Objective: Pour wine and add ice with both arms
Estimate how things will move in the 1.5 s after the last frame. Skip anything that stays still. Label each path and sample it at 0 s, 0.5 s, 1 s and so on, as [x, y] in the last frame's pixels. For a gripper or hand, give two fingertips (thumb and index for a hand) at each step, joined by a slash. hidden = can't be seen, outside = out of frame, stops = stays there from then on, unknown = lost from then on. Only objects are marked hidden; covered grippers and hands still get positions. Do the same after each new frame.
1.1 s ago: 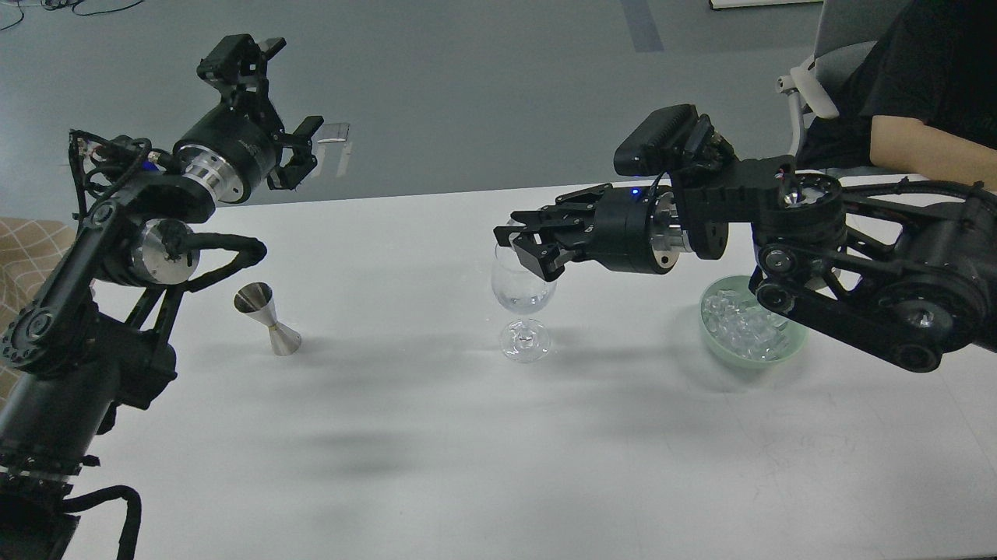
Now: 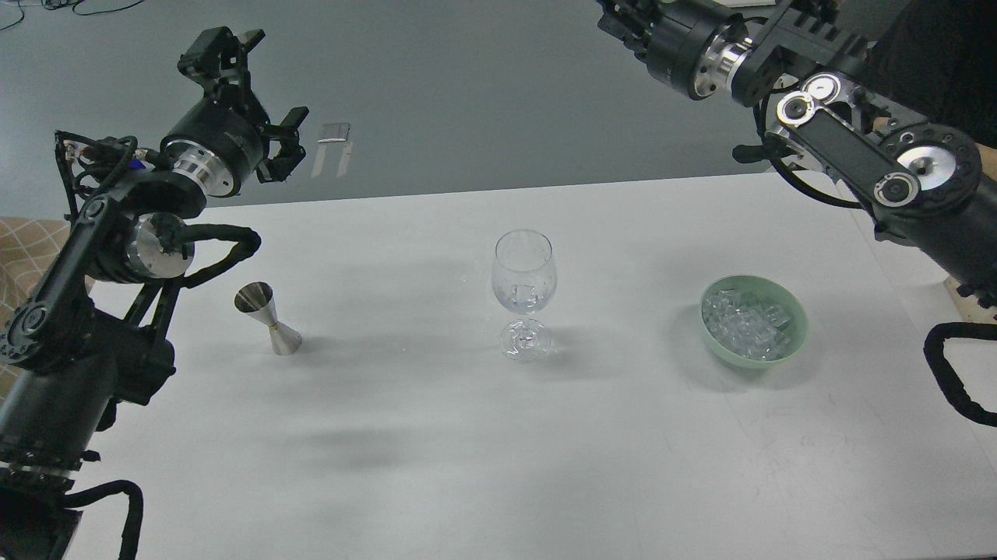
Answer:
left robot hand: [304, 110]/[260, 33] [277, 95]/[227, 26] [252, 46]/[178, 2] [293, 64]/[224, 3]
right robot hand: [601, 23]/[601, 2] [599, 30]/[625, 0] [603, 32]/[649, 0] [614, 36]/[670, 0]
human hand: outside outside [971, 102]/[970, 121] [875, 109]/[868, 126]
robot's left gripper: [261, 35]/[302, 105] [206, 9]/[259, 76] outside/[262, 40] outside/[285, 50]
robot's right gripper: outside/[596, 26] outside/[597, 34] outside/[608, 32] outside/[616, 32]

